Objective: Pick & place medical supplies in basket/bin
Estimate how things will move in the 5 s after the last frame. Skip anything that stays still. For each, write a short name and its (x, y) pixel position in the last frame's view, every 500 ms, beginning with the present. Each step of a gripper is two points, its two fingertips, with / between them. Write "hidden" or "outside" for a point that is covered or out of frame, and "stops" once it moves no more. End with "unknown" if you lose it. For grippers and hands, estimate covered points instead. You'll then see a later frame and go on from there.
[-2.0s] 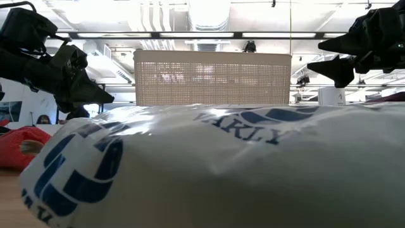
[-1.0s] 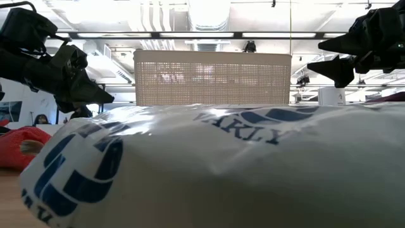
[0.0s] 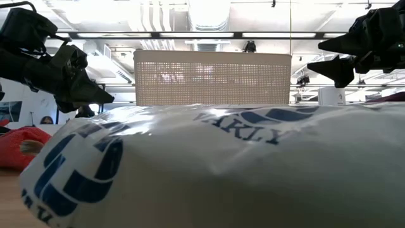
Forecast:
robot's left gripper: (109, 103)/(109, 103) (109, 103)/(109, 103) (109, 103)/(109, 103) (109, 103)/(109, 103) (109, 103)/(109, 103) (109, 103)/(109, 103) (102, 70)/(102, 70) (118, 43)/(118, 43) (84, 70)/(78, 65) (88, 98)/(63, 95) (94, 130)/(70, 133)
robot's right gripper: (317, 48)/(307, 66) (317, 48)/(306, 66) (317, 48)/(307, 66) (317, 48)/(307, 66) (306, 56)/(308, 73) (307, 37)/(304, 68) (311, 2)/(300, 34) (288, 35)/(297, 61) (309, 64)/(322, 79) (317, 75)/(328, 88) (324, 80)/(334, 90)

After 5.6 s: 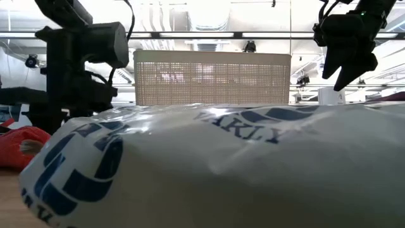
pink bandage roll: hidden hidden hidden hidden hidden hidden hidden hidden (357, 40) (242, 23) hidden
robot's left gripper: (75, 146)/(60, 148) (118, 82)/(114, 79) outside (182, 57)/(188, 53) (164, 10)/outside (131, 21)/(137, 3) (117, 6)/outside (113, 4)/outside (110, 23)/(115, 8) (99, 37)/(104, 21) (66, 57)/(46, 31)
robot's right gripper: (324, 80)/(334, 90) (323, 80)/(334, 90) (317, 78)/(327, 88) (327, 77)/(333, 89) (402, 61)/(396, 78) outside outside outside (339, 26)/(339, 26) (236, 38)/(239, 41) (216, 27)/(224, 36)

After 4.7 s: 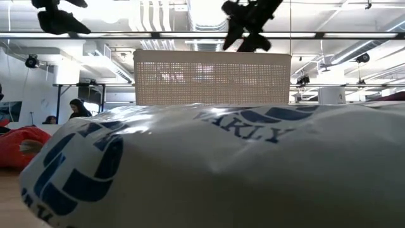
red fabric pouch: (20, 148) (20, 148) (20, 148) (69, 104) (117, 60) (166, 16) hidden hidden hidden hidden hidden
robot's left gripper: (93, 36)/(92, 16) (64, 76)/(36, 56) (58, 112)/(8, 103) (55, 144)/(3, 144) (47, 102)/(41, 102) (166, 25)/(167, 24) (184, 55)/(189, 47) (163, 33)/(164, 20) (139, 38)/(139, 25) (140, 15)/(141, 0) (137, 13)/outside
robot's right gripper: (223, 48)/(232, 56) (234, 20)/(241, 25) (259, 19)/(265, 23) (262, 20)/(268, 23) (264, 20)/(270, 22) (265, 2)/(275, 7) outside/(312, 2) outside outside outside outside

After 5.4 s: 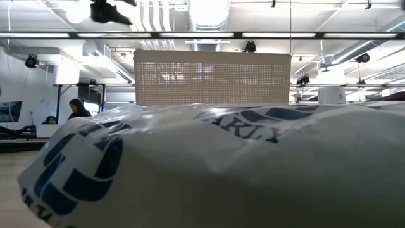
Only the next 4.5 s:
blue first aid box: hidden hidden hidden hidden hidden (23, 150) (27, 149) (30, 150) (34, 152) (41, 153)
robot's left gripper: (130, 21)/(133, 5) (95, 12)/outside (21, 36)/outside outside outside (80, 93)/(74, 90) (33, 100)/(36, 97) outside (2, 132)/(1, 127) (62, 116)/(63, 113)
robot's right gripper: outside (266, 3)/(273, 8) (220, 58)/(232, 65) (199, 30)/(209, 37) (212, 14)/(220, 20) (223, 7)/(232, 13) outside/(269, 14) outside/(264, 3) (220, 67)/(225, 74) (197, 117)/(200, 121)

